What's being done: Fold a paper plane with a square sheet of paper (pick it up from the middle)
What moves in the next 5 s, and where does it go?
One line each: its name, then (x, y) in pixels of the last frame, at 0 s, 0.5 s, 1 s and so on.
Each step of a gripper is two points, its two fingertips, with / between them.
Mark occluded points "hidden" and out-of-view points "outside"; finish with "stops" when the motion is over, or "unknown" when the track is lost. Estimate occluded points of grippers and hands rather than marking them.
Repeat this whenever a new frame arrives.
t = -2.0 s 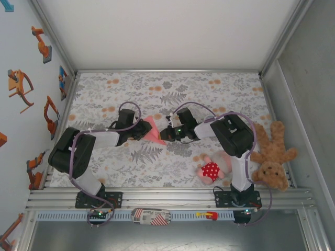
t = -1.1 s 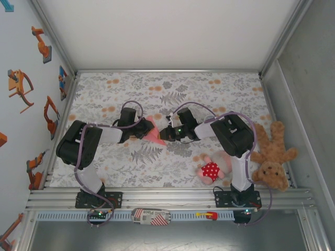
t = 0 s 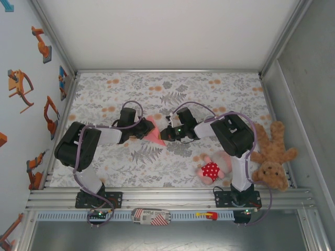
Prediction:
robot's right gripper: (159, 138)/(159, 138) (160, 136)/(161, 137) (163, 137)/(165, 137) (163, 137)/(166, 137) (156, 135)/(159, 134) (158, 139)/(160, 139) stops

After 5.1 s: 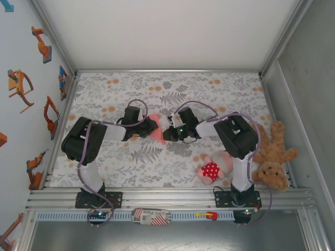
robot's right gripper: (161, 138)/(162, 138) (162, 138)/(162, 138) (162, 138)/(163, 138) (164, 134)/(170, 135) (160, 137)/(166, 136) stops

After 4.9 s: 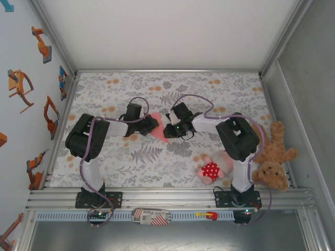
robot's right gripper: (164, 136)/(166, 136) (164, 136)/(166, 136) (164, 132)/(167, 132) (161, 132)/(161, 132) (160, 134)/(161, 134) (162, 136)/(162, 136) (163, 138)/(163, 138) (166, 141)/(166, 141) (169, 144)/(169, 144) (161, 134)/(161, 134) (162, 136)/(162, 136)

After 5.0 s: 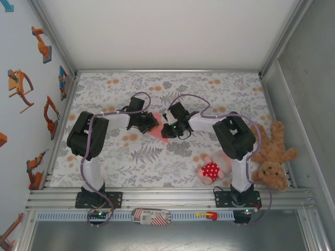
pink folded paper: (156, 127) (156, 129) (156, 131) (156, 131) (156, 131) (156, 131) (156, 131) (156, 131) (153, 117) (149, 105) (149, 101)
robot's left gripper: (158, 126)/(159, 126) (161, 133)/(161, 133) (162, 134)/(163, 134) (152, 125)/(153, 125) (143, 120)/(144, 119) (131, 111)/(134, 109) (122, 128)/(130, 121) (123, 127)/(131, 119) (140, 117)/(146, 112) (151, 113)/(154, 110) (154, 109)/(156, 108)
robot's right gripper: (162, 136)/(162, 136) (164, 141)/(164, 141) (164, 141)/(164, 141) (164, 141)/(164, 141) (164, 141)/(164, 141) (159, 130)/(161, 130) (160, 127)/(165, 127) (159, 128)/(159, 128) (157, 105)/(157, 105) (155, 101)/(155, 101) (155, 97)/(155, 97)

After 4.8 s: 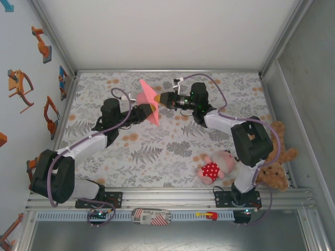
pink folded paper: (148, 102) (149, 100) (148, 102) (137, 106) (128, 113) (135, 121) (137, 122) (139, 122) (139, 121) (150, 124) (159, 127)
robot's left gripper: (153, 111)/(156, 109) (155, 107)/(155, 107) (154, 112)/(154, 112) (140, 111)/(142, 111) (132, 121)/(133, 121) (136, 126)/(139, 128) (146, 132)/(152, 133) (140, 128)/(149, 128) (128, 126)/(139, 123) (136, 126)/(145, 122) (152, 134)/(156, 131)
robot's right gripper: (155, 99)/(155, 99) (155, 97)/(155, 97) (164, 98)/(166, 101) (182, 101)/(187, 102) (197, 108)/(203, 109) (200, 108)/(206, 111) (200, 111)/(205, 114) (194, 111)/(200, 114) (191, 114)/(197, 116) (187, 117)/(191, 120) (171, 130)/(175, 134)

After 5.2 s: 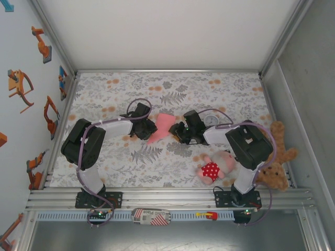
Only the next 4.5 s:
robot's left gripper: (152, 134)/(156, 131) (153, 134)/(156, 132) (150, 136)/(155, 132) (148, 129)/(158, 128) (152, 129)/(163, 133) (155, 130)/(162, 135) (157, 130)/(162, 134) (160, 131)/(162, 133) (162, 134)/(164, 136) (162, 137)/(164, 138)
robot's right gripper: (169, 132)/(173, 136) (167, 131)/(169, 134) (168, 130)/(168, 130) (169, 128)/(169, 128) (169, 125)/(169, 125) (169, 123)/(169, 124) (169, 124)/(169, 125) (168, 124)/(170, 127) (179, 118)/(184, 125) (183, 116)/(189, 122)

